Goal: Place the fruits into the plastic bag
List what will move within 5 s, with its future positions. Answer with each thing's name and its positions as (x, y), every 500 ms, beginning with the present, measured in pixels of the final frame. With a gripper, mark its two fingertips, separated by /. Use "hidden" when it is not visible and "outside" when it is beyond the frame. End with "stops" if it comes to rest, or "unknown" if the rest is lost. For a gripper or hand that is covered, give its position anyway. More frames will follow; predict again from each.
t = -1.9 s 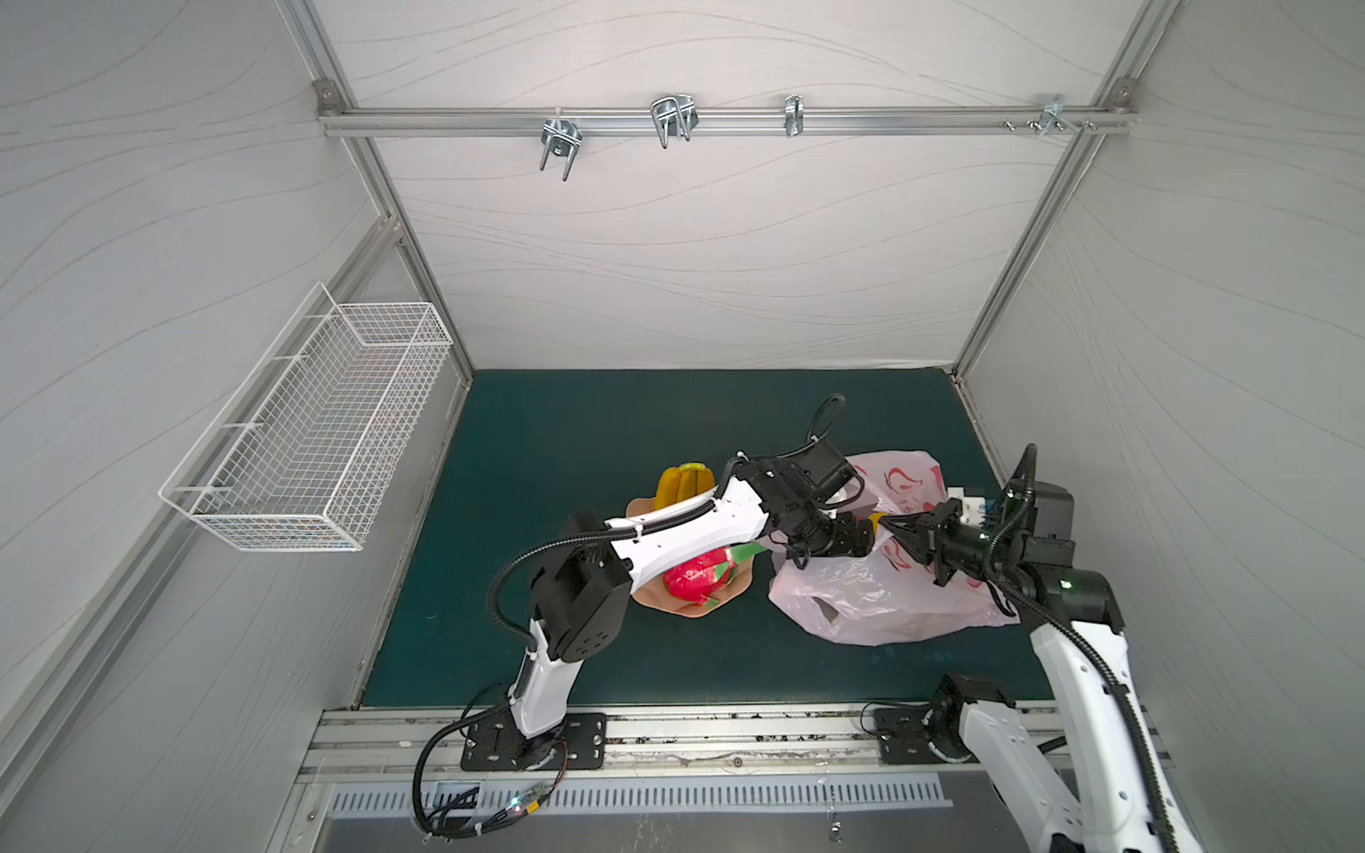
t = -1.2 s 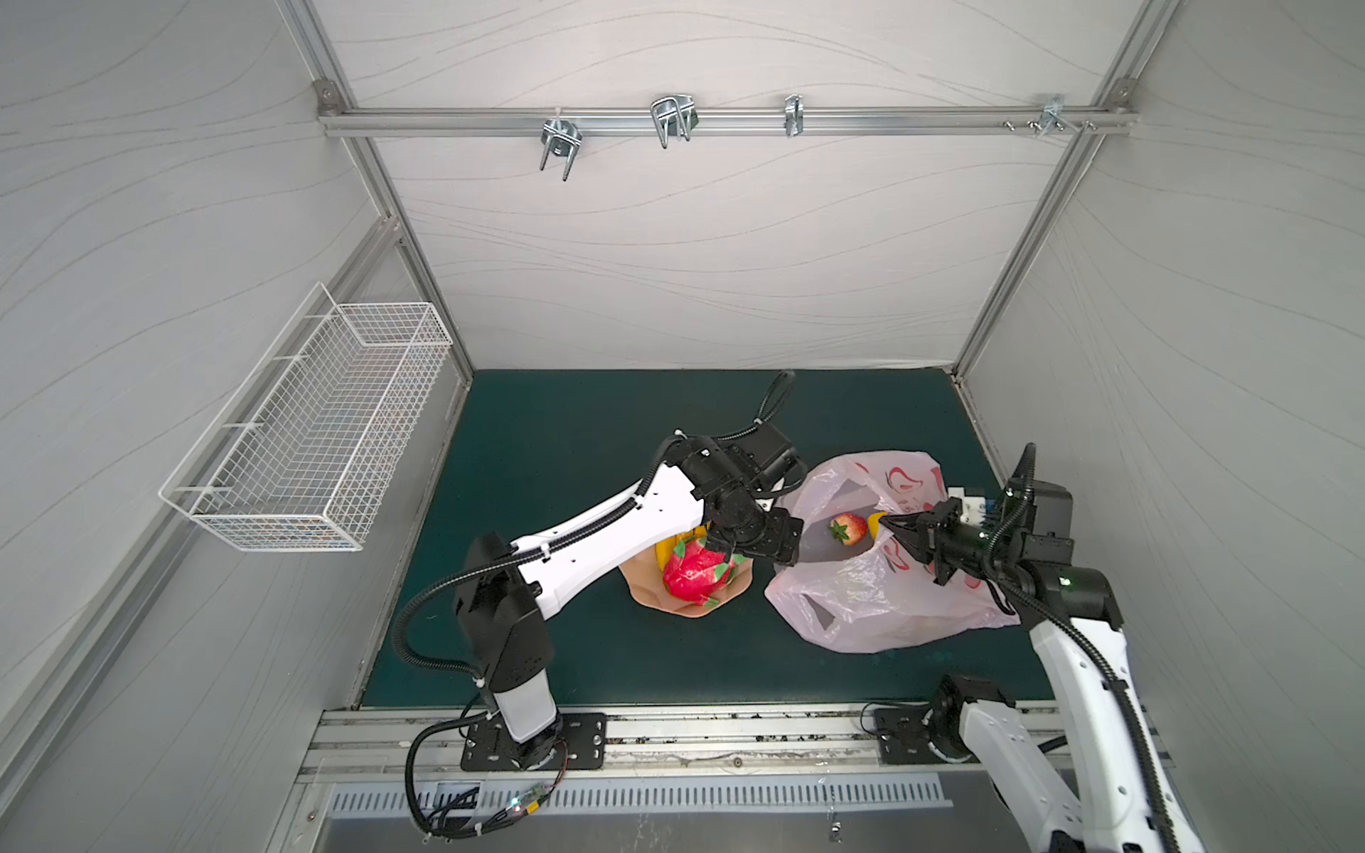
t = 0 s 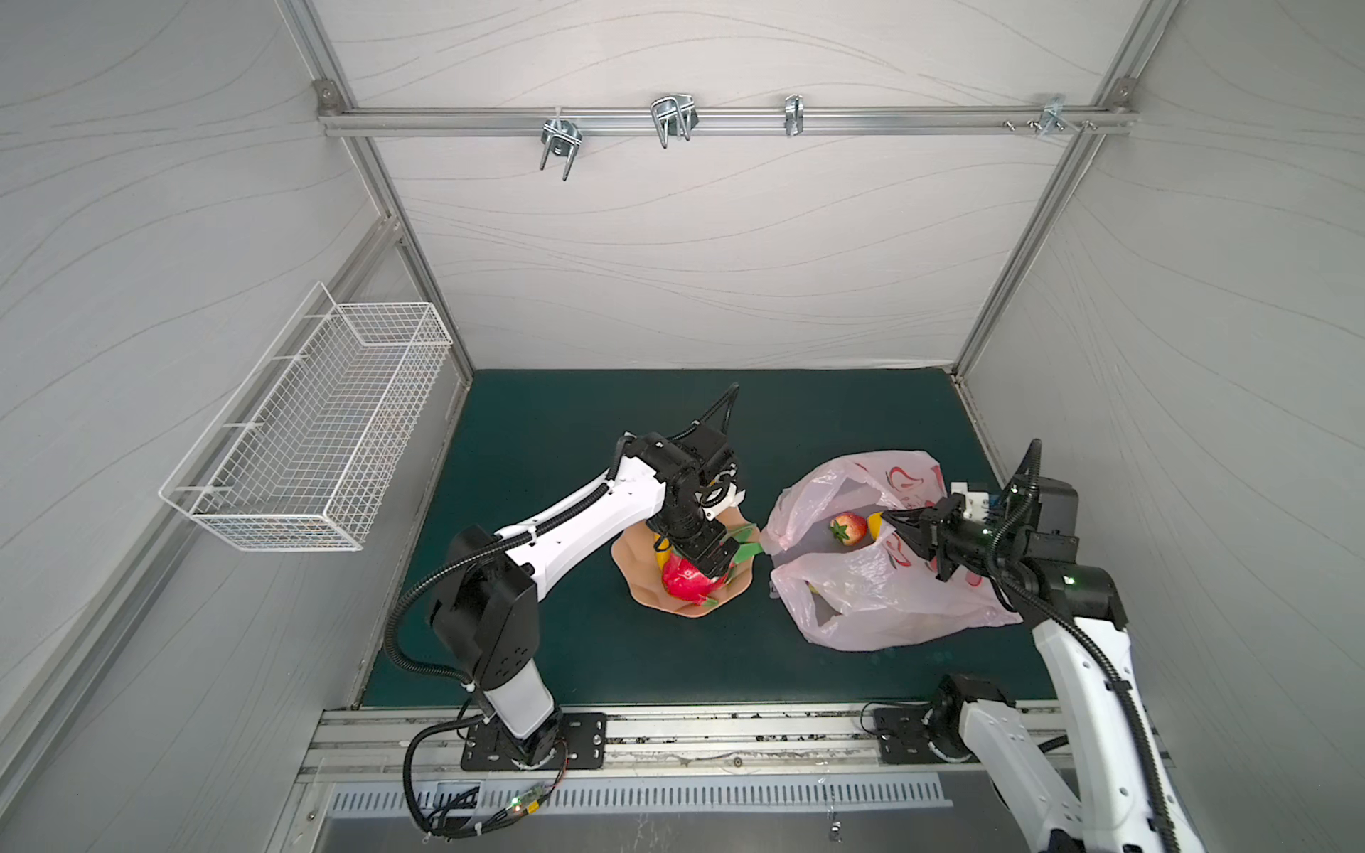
red dragon fruit: (697, 569) (697, 569) (694, 569) (691, 569) (688, 564) (688, 563) (691, 562) (696, 559) (691, 549) (723, 531) (782, 520)
left gripper: (712, 576)/(738, 544) (712, 578)/(738, 546) (709, 580)/(734, 548) (706, 582)/(732, 550) (702, 581)/(727, 549) (700, 578)/(722, 546) (701, 575)/(722, 542) (703, 572)/(725, 538) (696, 566)/(715, 528) (721, 556)/(740, 515) (784, 548)/(802, 506)

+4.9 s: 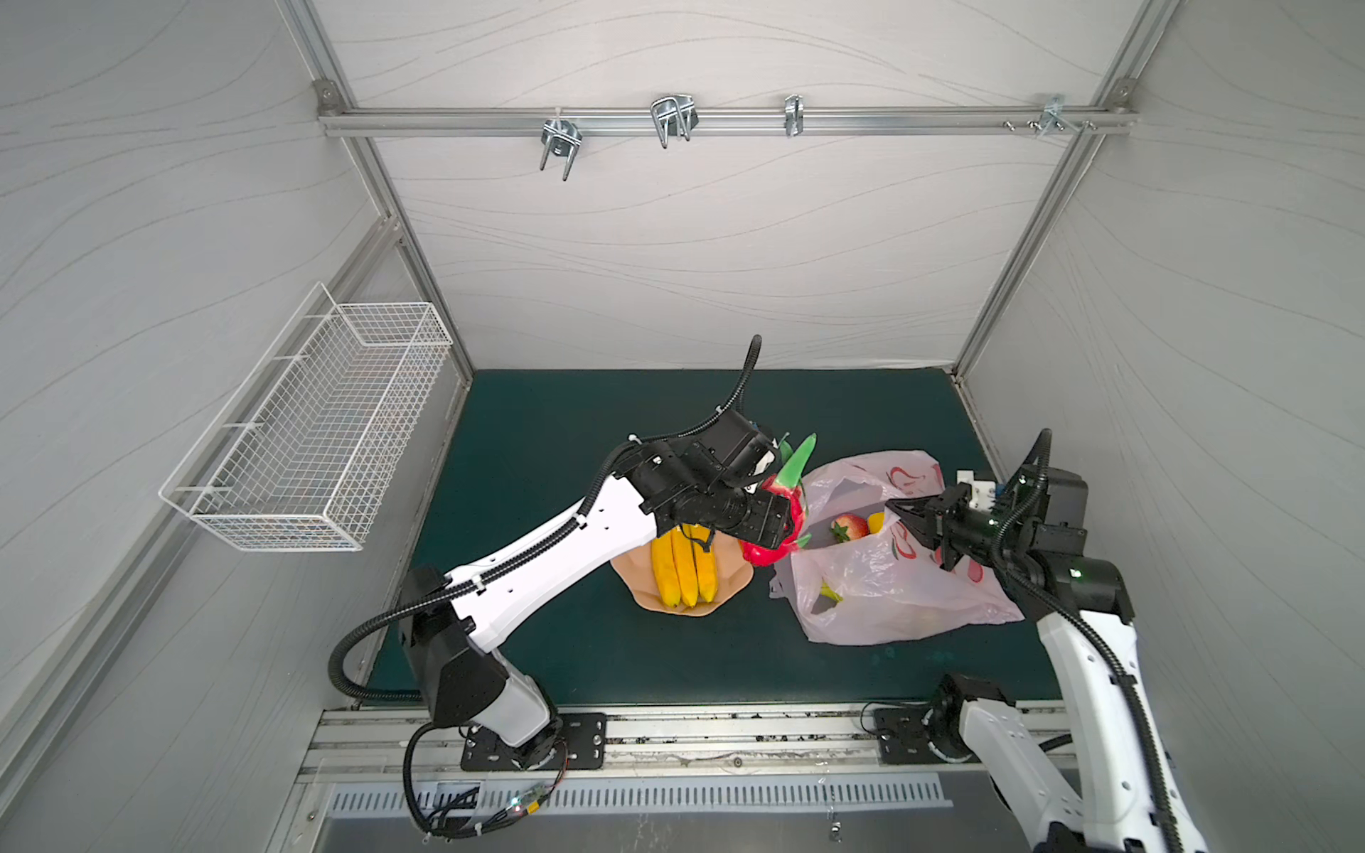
red dragon fruit: (772, 516) (823, 535) (842, 576) (842, 616) (851, 572) (832, 557) (817, 529) (830, 510) (853, 540) (866, 542) (879, 544)
green pear: (830, 589) hidden hidden hidden hidden hidden (834, 569) stops
left gripper: (774, 544)/(791, 501) (825, 567)/(842, 525) (843, 603)/(860, 561) (855, 633)/(872, 593) (862, 582)/(877, 546) (845, 565)/(862, 531) (832, 537)/(849, 505) (840, 522)/(857, 486) (864, 559)/(879, 522) (877, 560)/(889, 526) (889, 561)/(900, 529)

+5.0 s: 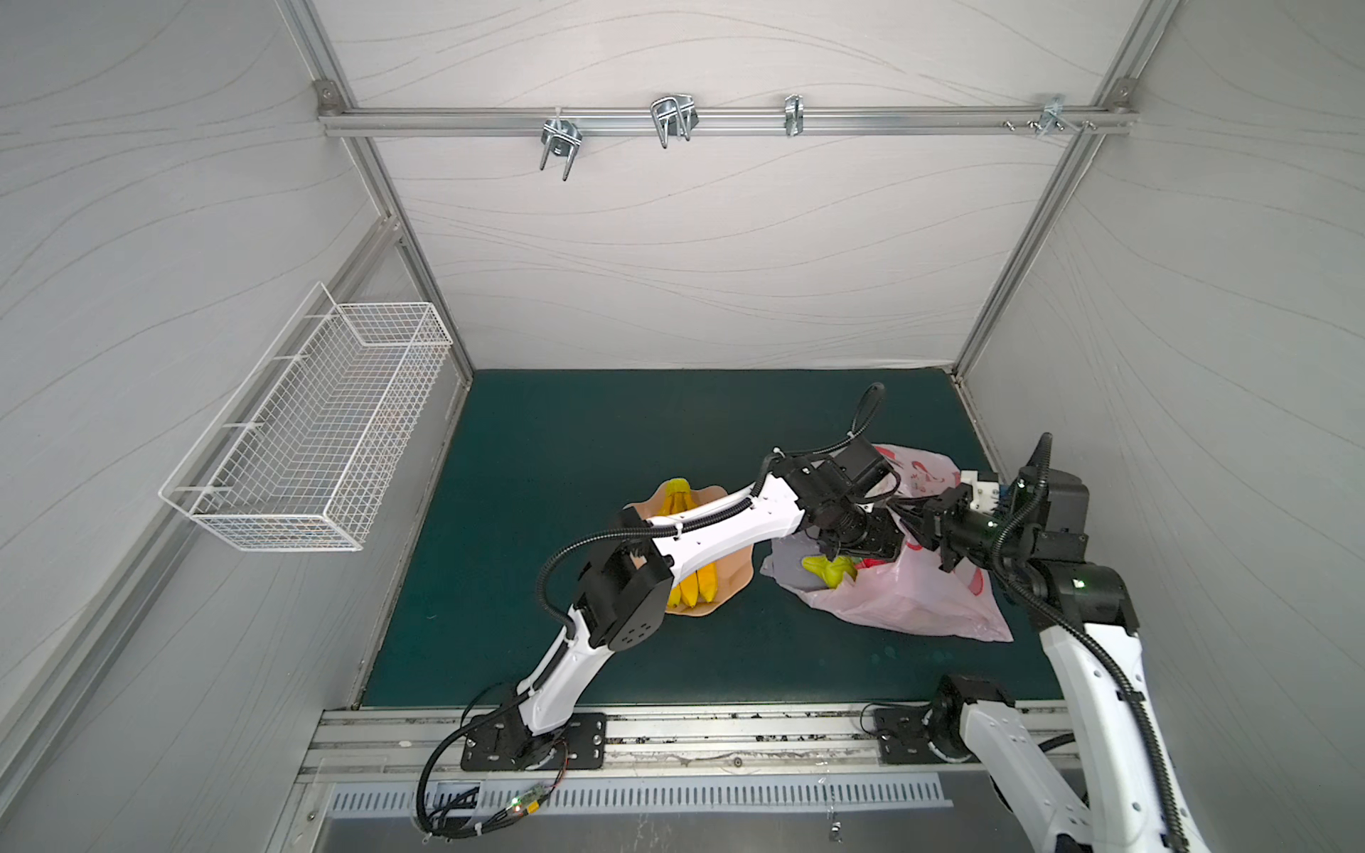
green pear: (830, 567) (825, 566) (804, 561) stops
left gripper: (889, 561)/(900, 529) (889, 561)/(897, 527) (879, 552)/(881, 512) (885, 554)/(883, 512) (881, 561)/(881, 518) (809, 541)/(812, 501) (737, 522)/(743, 483) (698, 507)/(703, 471) (668, 493)/(670, 461) (676, 498)/(676, 468) (683, 501)/(683, 472)

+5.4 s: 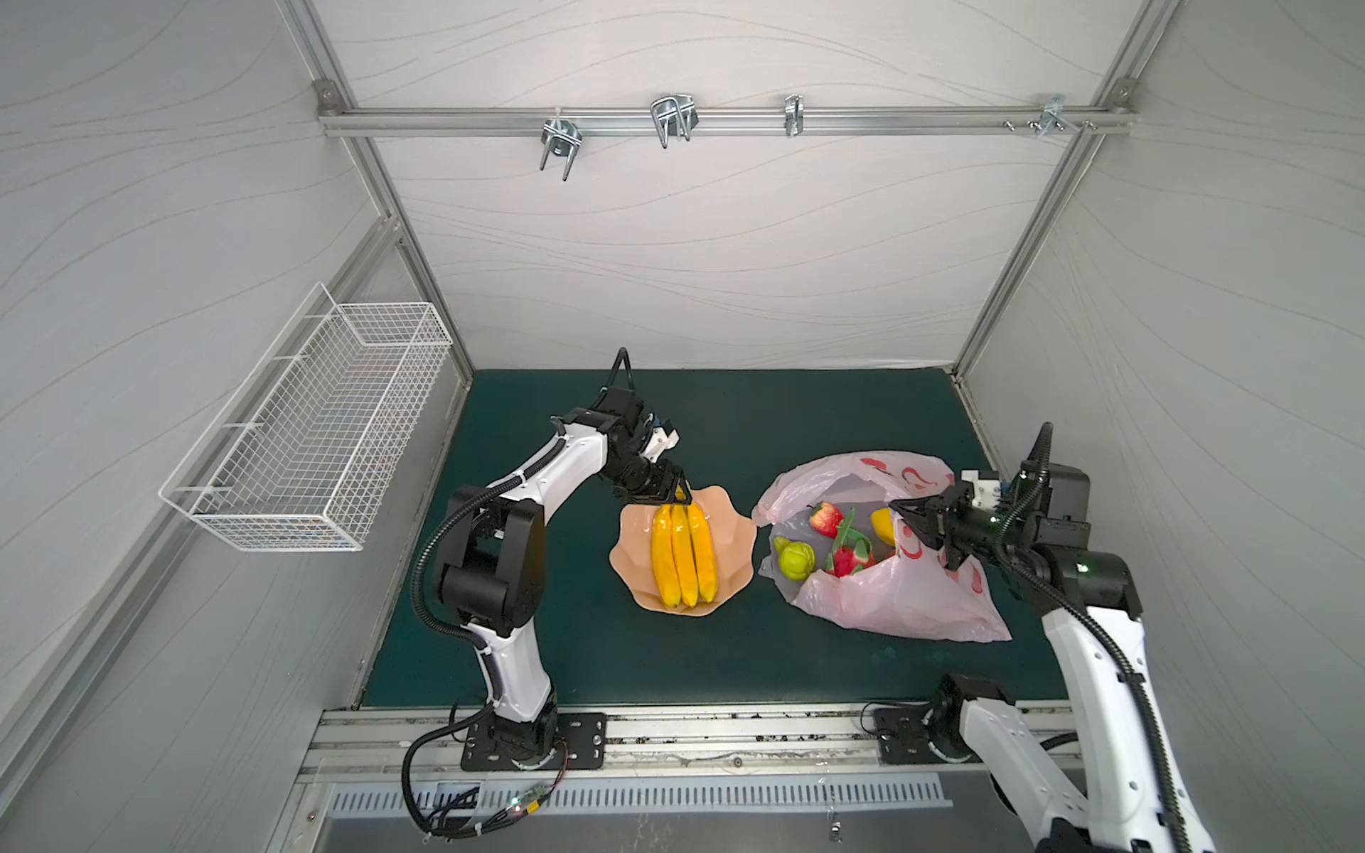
bunch of bananas: (682, 546) (682, 549) (682, 550) (684, 551) (697, 554) (713, 546) (722, 526) (753, 550) (794, 545) (836, 551) (855, 572)
left gripper: (685, 501)/(687, 476) (686, 498)/(689, 480) (688, 495)/(693, 480) (687, 493)/(694, 479) (683, 499)/(690, 485) (678, 496)/(685, 483) (674, 483)/(679, 468) (700, 514)/(702, 499) (740, 517)/(744, 503) (780, 527)/(788, 515) (794, 549)/(803, 536)

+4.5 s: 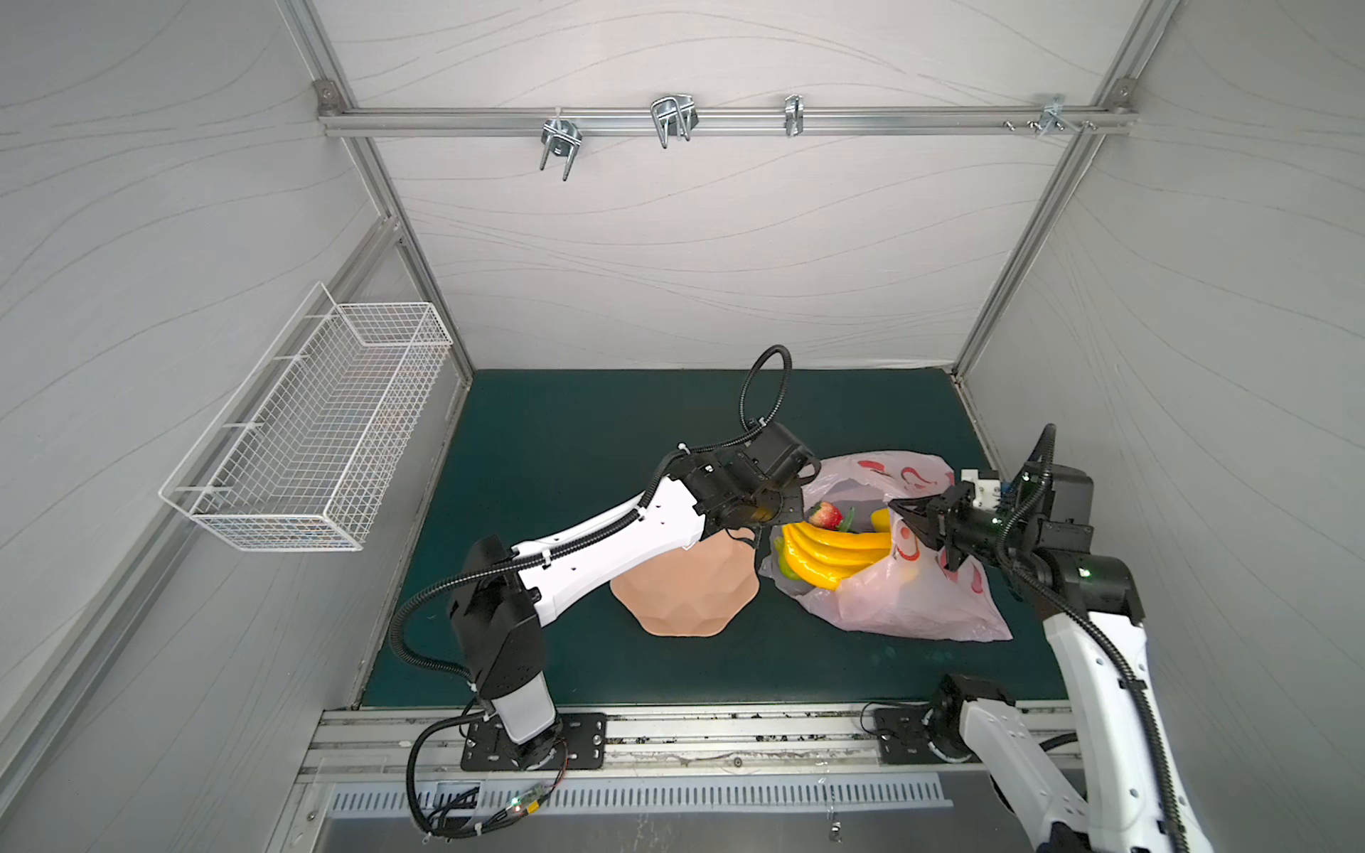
bunch of bananas: (838, 552) (856, 574) (883, 567) (899, 564) (910, 560) (924, 563) stops
left gripper: (783, 529)/(791, 516) (795, 550)/(804, 537) (819, 542)/(827, 529) (843, 546)/(850, 530) (864, 541)/(870, 520) (859, 530)/(862, 498) (818, 551)/(827, 515) (798, 567)/(814, 530) (803, 558)/(820, 524) (800, 557)/(819, 526) (792, 543)/(813, 513)
right gripper: (887, 501)/(889, 508) (887, 499)/(889, 506) (887, 499)/(889, 505) (886, 502)/(888, 509) (885, 502)/(887, 508) (888, 503)/(890, 509) (891, 505)/(893, 511) (893, 511)/(895, 517) (895, 527)/(898, 533) (898, 534)/(903, 548) (921, 521)/(938, 555)

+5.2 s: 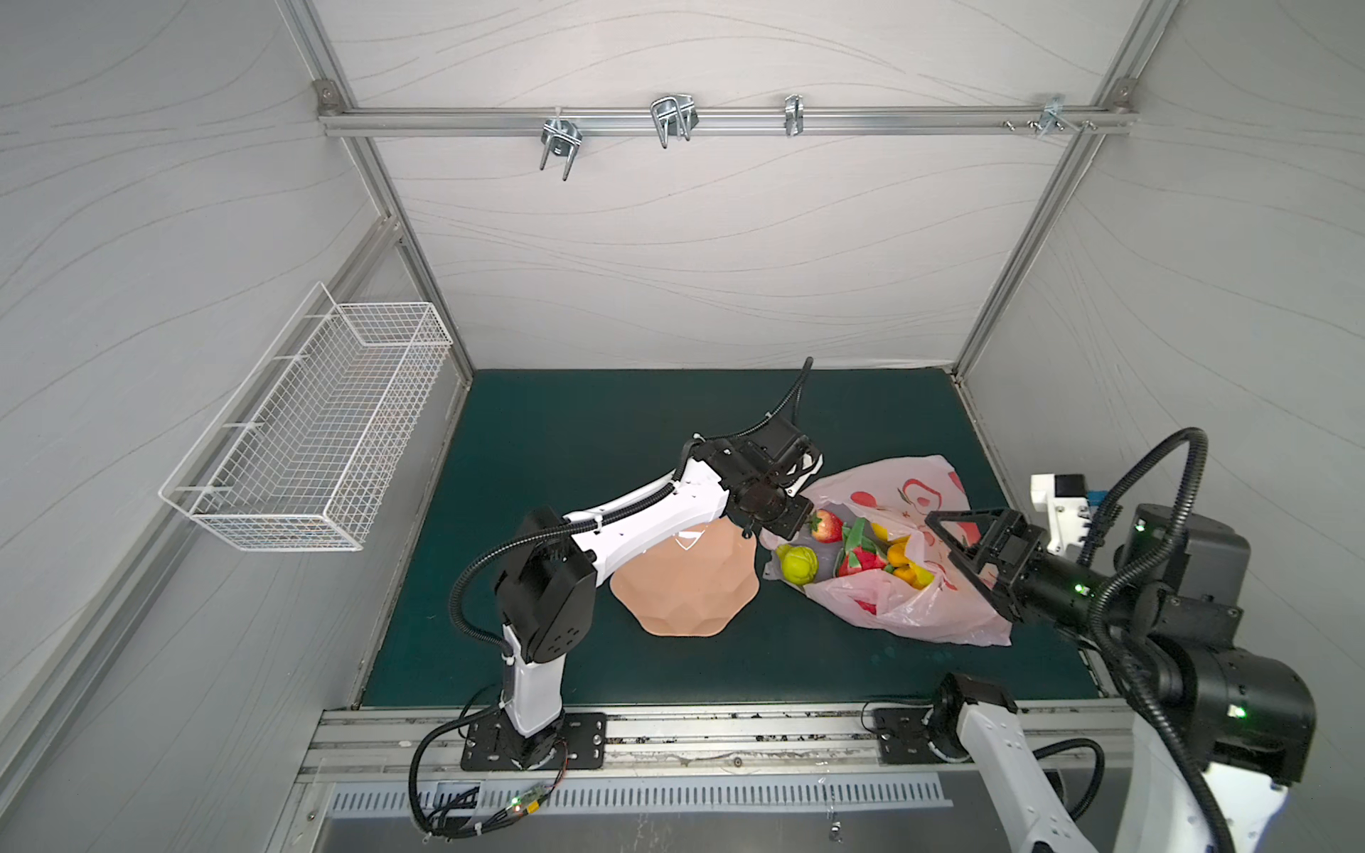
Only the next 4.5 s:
left gripper: (789, 537)/(811, 508) (778, 529)/(800, 501) (781, 533)/(800, 505) (778, 531)/(798, 503) (778, 528)/(794, 503) (778, 525)/(789, 510) (778, 525)/(787, 515) (779, 525)/(788, 516) (782, 510)/(791, 502) (788, 463)/(796, 453)
right gripper: (930, 516)/(951, 557) (906, 563)/(924, 606) (902, 550)/(928, 601) (811, 529)/(806, 567) (836, 537)/(831, 576) (821, 550)/(819, 591) (834, 568)/(830, 594) (840, 584)/(838, 596) (857, 571)/(856, 581) (892, 528)/(893, 537)

